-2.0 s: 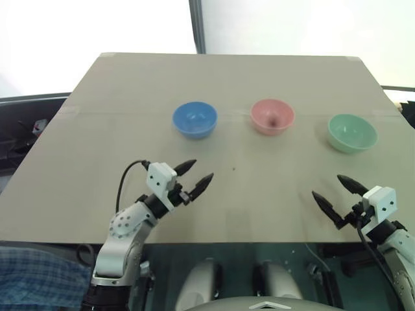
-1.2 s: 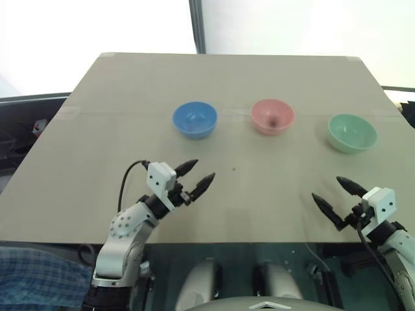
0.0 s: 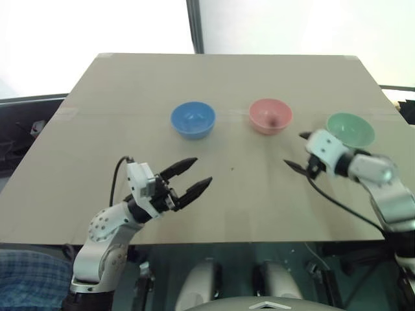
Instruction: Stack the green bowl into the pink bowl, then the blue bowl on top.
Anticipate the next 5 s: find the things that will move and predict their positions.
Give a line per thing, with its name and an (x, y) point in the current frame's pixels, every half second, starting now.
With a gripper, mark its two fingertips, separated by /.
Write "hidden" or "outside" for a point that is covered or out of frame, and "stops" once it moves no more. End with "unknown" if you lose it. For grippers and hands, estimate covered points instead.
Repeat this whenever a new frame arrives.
pink bowl: (272, 117) (272, 117) (267, 115) (267, 116) (247, 150) (244, 161) (250, 161) stops
green bowl: (351, 133) (351, 133) (351, 133) (351, 133) (351, 133) (351, 133) (351, 133) (351, 133) (353, 131) (296, 115) (254, 145)
left gripper: (198, 158)/(213, 177) (184, 151)/(201, 168) (176, 153)/(195, 169) (172, 151)/(192, 167) (180, 150)/(198, 167) (185, 150)/(202, 168) (211, 137)/(226, 159) (226, 135)/(238, 156) (224, 136)/(237, 157) (201, 146)/(215, 165) (184, 152)/(198, 170)
right gripper: (299, 135)/(283, 160) (263, 122)/(252, 141) (256, 127)/(254, 135) (257, 128)/(255, 135) (249, 167)/(244, 176) (241, 161)/(243, 192) (326, 128)/(309, 150) (341, 139)/(329, 155) (337, 140)/(330, 149) (288, 134)/(280, 143) (246, 150)/(245, 164)

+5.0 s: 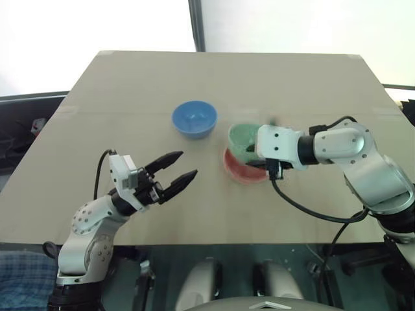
green bowl: (254, 145) (247, 157) (250, 158) stops
blue bowl: (194, 120) (194, 120) (194, 120) (193, 119) (192, 118) (199, 104) (250, 120) (253, 154) stops
left gripper: (184, 152)/(198, 170) (184, 147)/(199, 165) (198, 126)/(211, 144) (205, 122)/(215, 138) (202, 127)/(209, 135) (210, 119)/(215, 124) (249, 141)/(249, 150) (259, 141)/(251, 170) (220, 128)/(228, 152) (184, 148)/(198, 167) (175, 159)/(190, 177)
right gripper: (246, 150)/(245, 164) (258, 130)/(254, 152) (310, 124)/(301, 142) (329, 123)/(318, 139) (333, 123)/(319, 140) (334, 124)/(321, 141) (335, 125)/(322, 143) (334, 131)/(321, 147) (335, 143)/(323, 158) (344, 155)/(333, 171) (343, 168)/(334, 184)

